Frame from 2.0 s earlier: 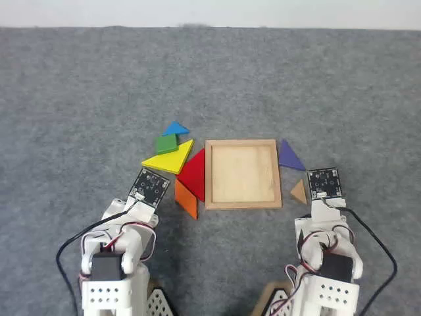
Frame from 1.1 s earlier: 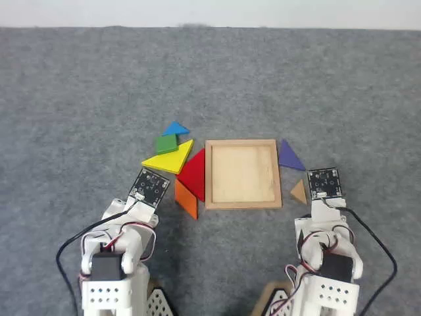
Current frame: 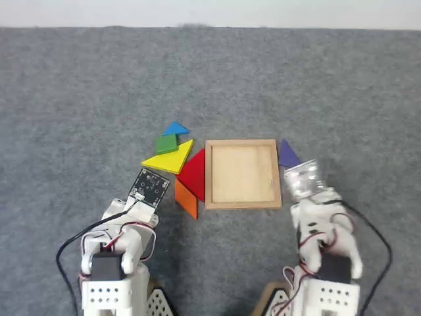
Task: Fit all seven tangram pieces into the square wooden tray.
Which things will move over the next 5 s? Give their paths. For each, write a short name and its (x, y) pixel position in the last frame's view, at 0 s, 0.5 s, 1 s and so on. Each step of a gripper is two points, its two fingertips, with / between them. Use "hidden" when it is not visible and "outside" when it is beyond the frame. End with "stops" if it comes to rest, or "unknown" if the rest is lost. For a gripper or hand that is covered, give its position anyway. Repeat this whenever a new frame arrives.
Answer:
large yellow triangle: (170, 159) (170, 159) (170, 159) (170, 159) (170, 159) (170, 159) (170, 157) (168, 151) (166, 146) (161, 141) (161, 141)
green square: (166, 144) (166, 144) (166, 144) (166, 144) (166, 144) hidden hidden hidden hidden (157, 128) (157, 128)
small blue triangle: (175, 130) (175, 130) (175, 130) (175, 130) (175, 130) (175, 130) (175, 129) (175, 126) (174, 124) (172, 117) (172, 117)
left gripper: (137, 209)/(142, 211) (137, 209)/(142, 211) (137, 209)/(142, 211) (136, 204)/(142, 207) (130, 189)/(142, 198) (150, 174)/(162, 190) (171, 166)/(181, 183) (167, 160)/(175, 174) (163, 154)/(169, 164) (154, 130)/(160, 137) (147, 122)/(156, 126)
right gripper: (301, 208)/(307, 206) (311, 186)/(318, 184) (304, 167)/(310, 165) (296, 192)/(303, 190) (297, 206)/(304, 204) stops

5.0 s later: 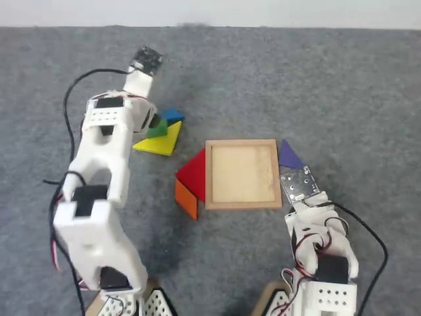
large yellow triangle: (161, 141) (164, 153) (160, 161) (155, 169) (151, 178) (149, 176) hidden hidden (123, 161) (123, 161) (123, 166)
green square: (157, 128) (159, 136) (159, 146) (160, 156) (160, 166) (159, 164) (157, 163) (156, 162) (149, 161) (148, 162) (143, 168)
left gripper: (147, 122)/(156, 126) (155, 131)/(164, 133) (148, 149)/(157, 155) (142, 167)/(151, 177) (136, 186)/(144, 199) (134, 181)/(141, 192) (133, 176)/(139, 185) (132, 175)/(137, 184) (120, 167)/(130, 172) (124, 158)/(148, 157) (125, 163)/(146, 161)

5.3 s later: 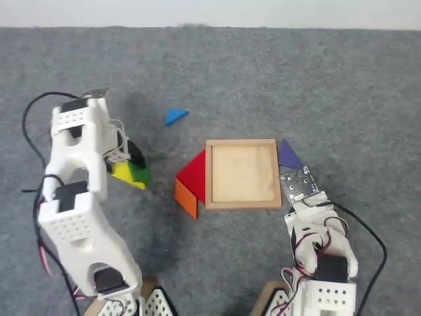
large yellow triangle: (122, 169) (114, 171) (112, 171) (112, 171) (112, 171) (112, 171) (112, 171) (109, 171) (120, 176) (153, 160) (213, 157)
green square: (139, 171) (123, 176) (144, 169) (171, 163) (179, 165) (179, 165) (179, 165) (179, 165) (179, 165) (179, 165) hidden
left gripper: (125, 167)/(143, 166) (115, 172)/(130, 171) (141, 163)/(155, 165) (168, 150)/(183, 153) (143, 149)/(160, 152) (98, 165)/(121, 168) (91, 168)/(121, 176) (94, 166)/(123, 179) (108, 166)/(132, 186) (142, 150)/(164, 170) (200, 151)/(224, 166)

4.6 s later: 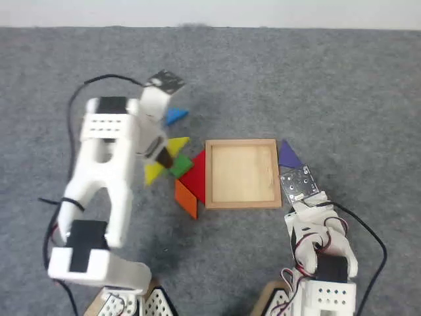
large yellow triangle: (161, 155) (226, 158) (230, 168) (236, 155) (250, 162) (259, 170) (264, 168) (255, 168) (255, 168) (255, 168) (262, 172)
left gripper: (150, 146)/(171, 166) (213, 152)/(237, 166) (216, 165)/(242, 174) (222, 152)/(249, 161) (235, 159)/(262, 167) (245, 166)/(271, 173) (249, 166)/(276, 169) (238, 163)/(278, 165) (225, 141)/(259, 138) (231, 154)/(244, 155) (247, 169)/(255, 171)

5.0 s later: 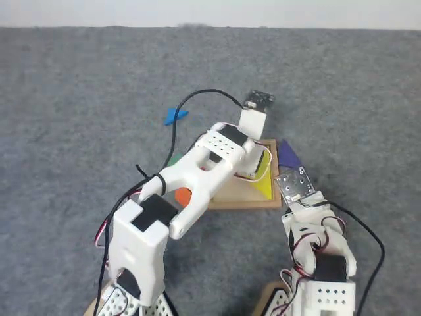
left gripper: (247, 169)/(255, 171) (252, 174)/(260, 177) (198, 178)/(205, 180) (144, 183)/(151, 184) (112, 196)/(120, 196) (113, 202)/(120, 202) stops
right gripper: (294, 210)/(301, 207) (294, 210)/(301, 207) (294, 210)/(301, 207) (294, 210)/(301, 207) (294, 210)/(301, 207) (251, 188)/(258, 183) (209, 186)/(218, 178) (197, 186)/(213, 176) (185, 181)/(209, 168) (182, 179)/(208, 167) (183, 175)/(206, 165)

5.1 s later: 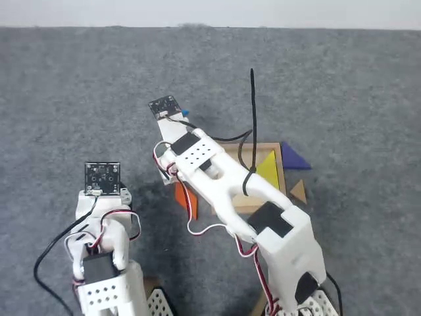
large red triangle: hidden hidden (200, 170) (215, 159) (245, 160) (242, 158) (245, 158) (249, 165) (254, 171) (241, 171) (241, 171)
right gripper: (184, 174)/(206, 165) (190, 171)/(205, 165) (197, 169)/(205, 166) (212, 159)/(220, 157) (243, 160)/(251, 160) (240, 157)/(248, 161) (242, 157)/(250, 160) (247, 162)/(255, 165) (253, 167)/(261, 170) (253, 165)/(272, 172) (249, 173)/(264, 173)

